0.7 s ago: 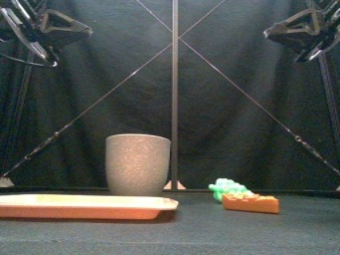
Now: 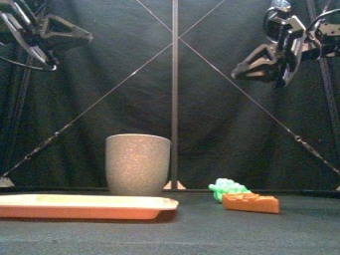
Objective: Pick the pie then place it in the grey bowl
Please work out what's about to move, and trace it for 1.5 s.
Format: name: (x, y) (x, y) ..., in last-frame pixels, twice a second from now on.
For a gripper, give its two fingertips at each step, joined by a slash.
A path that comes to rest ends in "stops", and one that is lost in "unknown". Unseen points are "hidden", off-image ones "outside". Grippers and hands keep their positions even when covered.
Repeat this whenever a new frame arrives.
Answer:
left gripper: (91, 37)/(90, 39) (95, 45)/(93, 47) (96, 52)/(94, 54) (95, 55)/(93, 58)
right gripper: (232, 75)/(234, 76) (276, 96)/(282, 123) (293, 127)/(309, 157) (282, 152)/(309, 168)

